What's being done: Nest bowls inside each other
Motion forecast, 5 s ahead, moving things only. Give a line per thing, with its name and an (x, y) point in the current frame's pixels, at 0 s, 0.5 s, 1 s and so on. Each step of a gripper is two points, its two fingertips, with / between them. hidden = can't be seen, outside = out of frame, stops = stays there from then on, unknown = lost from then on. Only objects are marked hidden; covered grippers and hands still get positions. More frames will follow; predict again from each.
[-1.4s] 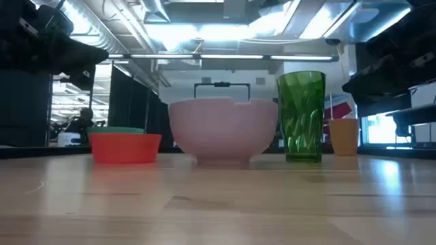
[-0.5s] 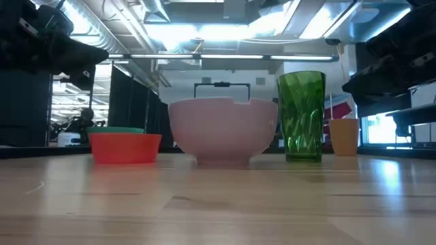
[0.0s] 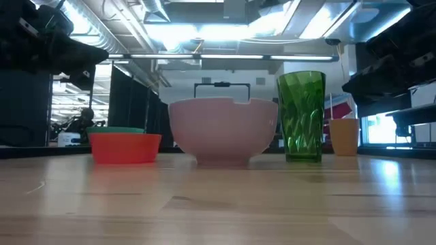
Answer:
green bowl: (115, 142) (115, 142) (115, 142) (115, 142) (115, 142) (115, 142) (115, 142) (115, 142) (115, 142) (121, 130) (84, 73)
robot's left gripper: (106, 55)/(106, 55) (106, 55)/(106, 55) (109, 49)/(109, 49) (116, 38)/(116, 38) (126, 44)/(126, 43) (109, 67)/(110, 65) (127, 99)/(124, 98) (116, 118)/(114, 118) (107, 128)/(106, 128) (116, 130)/(116, 130) (111, 65)/(111, 65)
robot's right gripper: (344, 91)/(344, 91) (344, 91)/(344, 91) (339, 92)/(339, 92) (330, 94)/(330, 94) (329, 93)/(329, 93) (332, 103)/(332, 103) (334, 105)/(334, 105) (334, 105)/(334, 105) (334, 106)/(334, 106) (334, 106)/(334, 106) (335, 114)/(335, 114)

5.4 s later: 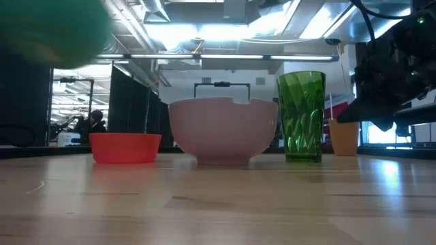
green bowl: (46, 20) hidden hidden hidden hidden (31, 112) (40, 106) (29, 103) stops
dark pink bowl: hidden hidden hidden hidden hidden (31, 133) (40, 129) (29, 128) stops
robot's left gripper: outside outside outside outside outside outside outside outside (101, 53)/(91, 47) (153, 87)/(153, 86) (138, 110)/(135, 109)

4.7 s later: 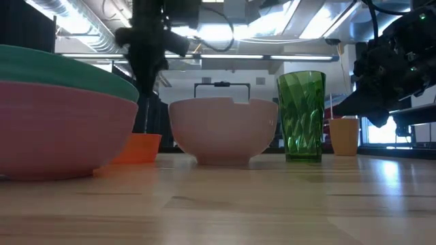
small red bowl: (125, 148) (125, 148) (125, 148) (125, 148) (125, 133) (124, 95) (85, 45) hidden hidden hidden hidden
robot's left gripper: (148, 96)/(147, 95) (132, 118)/(128, 117) (129, 128)/(126, 127) (131, 130)/(130, 129) (132, 136)/(131, 136) (137, 121)/(137, 121) (126, 58)/(126, 58) (86, 92)/(86, 92) (89, 99)/(83, 96) (87, 101)/(73, 94) (127, 77)/(119, 67)
robot's right gripper: (333, 116)/(333, 116) (333, 116)/(333, 116) (334, 117)/(334, 117) (333, 117)/(333, 117) (334, 117)/(334, 117) (334, 118)/(334, 118) (335, 118)/(335, 118) (336, 117)/(336, 117) (336, 117)/(336, 117) (336, 117)/(336, 117) (333, 106)/(333, 106)

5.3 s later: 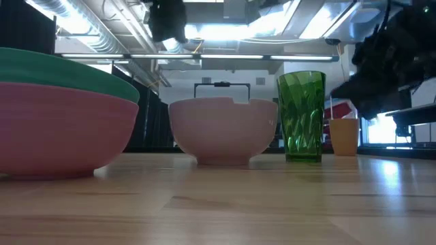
pale peach bowl: hidden hidden hidden hidden hidden hidden hidden (225, 107) (224, 119) stops
robot's left gripper: (158, 56)/(153, 44) (145, 60)/(138, 50) (138, 58)/(130, 48) (137, 55)/(128, 45) (134, 54)/(126, 44) (129, 40)/(120, 29) (117, 28)/(110, 17) (114, 26)/(107, 14) (114, 26)/(107, 14) (114, 26)/(107, 15) (115, 49)/(104, 41)
robot's right gripper: (330, 91)/(330, 91) (395, 8)/(394, 10) outside outside outside (308, 40)/(308, 40) (226, 69)/(226, 69) (226, 109)/(226, 110) (224, 111)/(225, 114) (219, 81)/(219, 88) (270, 16)/(263, 31)

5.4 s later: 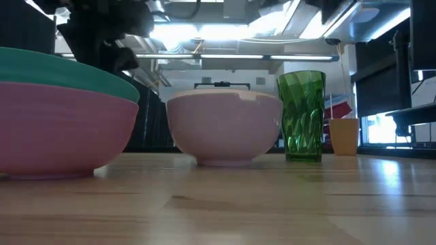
green bowl: (29, 105) (27, 104) (25, 104) (24, 103) hidden (213, 64) (223, 95) stops
dark pink bowl: (31, 129) (29, 129) (26, 129) (41, 86) (122, 35) (216, 78) (227, 108) stops
robot's left gripper: (105, 89)/(93, 81) (103, 101)/(92, 92) (101, 122)/(89, 113) (103, 95)/(96, 89) (156, 38)/(155, 35) (206, 88)/(206, 86) (216, 119)/(216, 118) (219, 102)/(220, 97) (213, 50)/(212, 39) (193, 32)/(190, 23) (183, 32)/(181, 24)
robot's right gripper: (335, 11)/(324, 27) (387, 34)/(376, 50) (403, 44)/(389, 59) (409, 45)/(396, 56) outside outside outside outside (377, 25)/(374, 41) (283, 43)/(291, 48) (301, 76)/(308, 76)

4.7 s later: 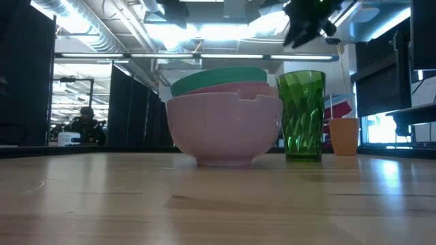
small orange cup: (344, 137) (344, 137) (344, 137) (344, 137) (325, 107) (302, 53) (304, 41) (306, 67) (311, 87) (314, 88) (316, 84)
tall green glass: (302, 116) (302, 116) (302, 116) (302, 116) (302, 116) (302, 116) (302, 116) (303, 116) (311, 115) (315, 113) (317, 111)
robot's right gripper: (285, 49)/(293, 51) (307, 88)/(314, 88) (325, 113)/(332, 111) (329, 126)/(334, 125) (321, 121)/(321, 121) (303, 63)/(303, 63) (310, 25)/(310, 25) (311, 59)/(311, 59) (314, 86)/(314, 86) (322, 79)/(322, 79) (319, 75)/(319, 76)

